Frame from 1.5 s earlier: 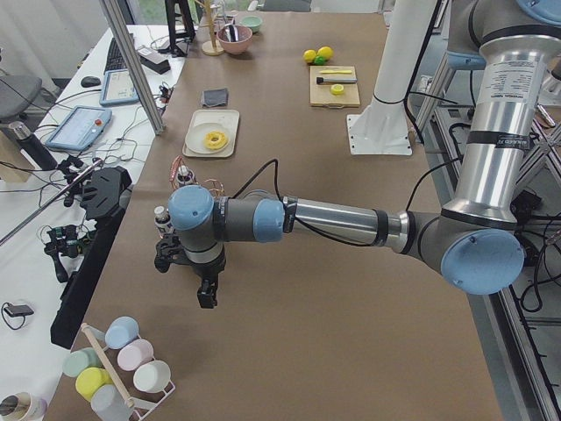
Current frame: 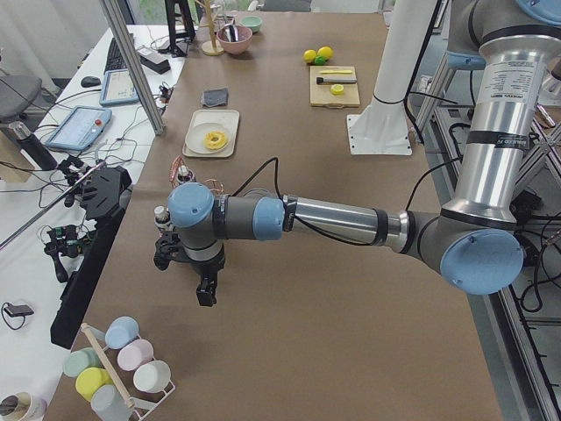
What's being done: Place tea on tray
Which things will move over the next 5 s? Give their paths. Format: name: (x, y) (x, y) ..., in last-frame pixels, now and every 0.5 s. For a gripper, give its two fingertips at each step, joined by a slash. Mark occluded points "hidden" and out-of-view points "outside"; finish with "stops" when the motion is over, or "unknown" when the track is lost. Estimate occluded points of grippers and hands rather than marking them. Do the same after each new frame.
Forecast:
robot's left gripper: (212, 302)/(220, 270) (212, 302)/(220, 270) (212, 301)/(219, 269) (212, 302)/(219, 270) (213, 303)/(220, 271) (213, 303)/(220, 271) (213, 299)/(221, 268) (214, 296)/(222, 266) (216, 273)/(227, 246) (209, 235)/(225, 212) (214, 208)/(225, 185)

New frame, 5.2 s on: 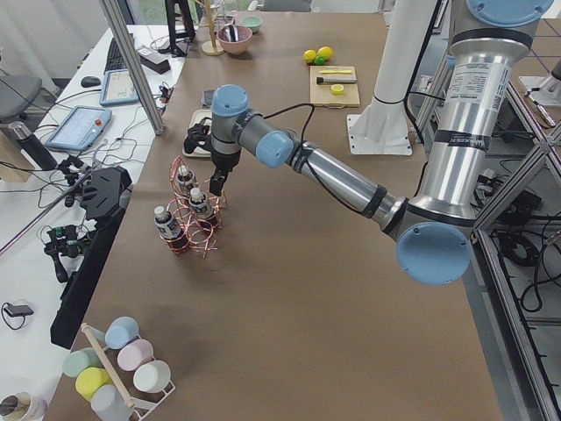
tea bottle with white cap: (203, 210) (203, 210) (203, 210) (203, 210) (203, 210) (203, 210) (203, 210) (203, 210) (203, 210) (202, 206) (199, 193)
robot's left gripper: (217, 197)/(228, 175) (217, 191)/(226, 169) (211, 195)/(221, 172) (201, 197)/(209, 174) (197, 190)/(205, 169) (197, 195)/(206, 176) (192, 197)/(202, 179) (191, 202)/(200, 185) (192, 201)/(198, 189) (190, 196)/(194, 189) (183, 179)/(187, 171)

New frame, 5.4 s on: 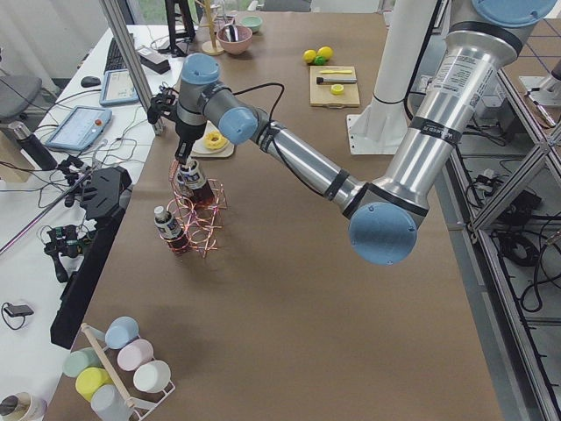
tea bottle with white cap: (196, 182) (204, 172) (222, 156) (246, 138) (271, 120) (278, 116) (280, 117) stops
robot's left gripper: (183, 162)/(187, 155) (194, 148)/(198, 140) (222, 137)/(224, 129) (252, 114)/(252, 108) (270, 100)/(270, 95) (275, 98)/(274, 93) (277, 100)/(277, 95) (279, 101)/(279, 96) (279, 102)/(279, 97) (278, 103)/(278, 97) (276, 101)/(276, 88)

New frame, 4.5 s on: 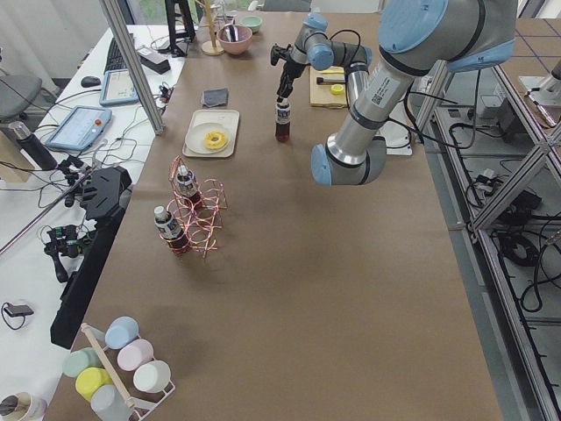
robot's left gripper: (278, 103)/(278, 97) (276, 101)/(276, 88) (260, 102)/(261, 88) (245, 122)/(246, 105) (233, 151)/(234, 134) (226, 216)/(233, 196) (222, 254)/(230, 227) (224, 265)/(230, 237) (228, 272)/(233, 242) stops
robot's right gripper: outside outside outside outside (251, 2)/outside (249, 21)/(251, 15) (255, 44)/(257, 37) (266, 66)/(268, 58) (274, 85)/(275, 74) (277, 96)/(277, 83) (281, 104)/(280, 91)

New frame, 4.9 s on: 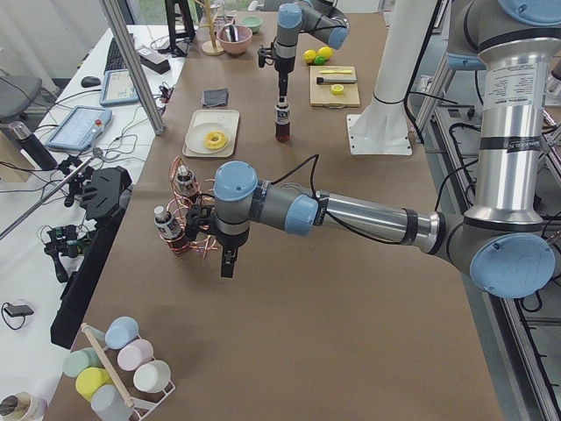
tea bottle with white cap: (282, 120) (282, 120) (282, 120) (282, 120) (282, 120) (282, 120) (282, 120) (282, 120) (272, 113) (255, 101) (238, 94)
robot's left gripper: (228, 274)/(233, 245) (227, 276)/(232, 247) (227, 277)/(232, 247) (226, 277)/(231, 247) (226, 276)/(231, 247) (225, 276)/(230, 247) (226, 276)/(231, 247) (226, 276)/(231, 247) (225, 276)/(230, 246) (220, 273)/(225, 243) (215, 268)/(221, 239)
robot's right gripper: (280, 102)/(279, 90) (282, 106)/(281, 95) (280, 104)/(280, 96) (278, 104)/(278, 96) (279, 105)/(278, 96) (280, 105)/(280, 98) (279, 104)/(278, 98) (279, 104)/(279, 98) (277, 102)/(277, 97) (259, 83)/(260, 79) (227, 69)/(228, 65)

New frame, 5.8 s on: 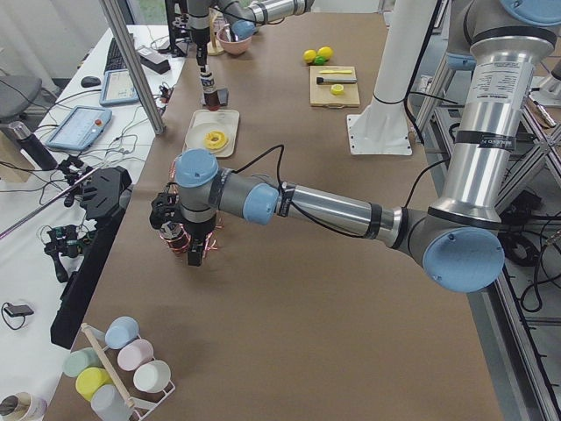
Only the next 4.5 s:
tea bottle with white cap: (209, 89) (211, 95) (213, 100) stops
robot's left gripper: (198, 263)/(205, 235) (189, 261)/(196, 233) (186, 260)/(194, 232) (184, 260)/(192, 232) (184, 260)/(192, 232) (186, 263)/(194, 235) (191, 270)/(198, 241) (200, 283)/(205, 253) (214, 306)/(218, 273) (225, 313)/(227, 280)
robot's right gripper: (201, 71)/(202, 66) (205, 80)/(206, 76) (205, 82)/(206, 78) (205, 85)/(206, 76) (202, 69)/(205, 58) (223, 48)/(224, 36) (248, 31)/(245, 20) (263, 9)/(258, 1) (270, 5)/outside (271, 5)/outside

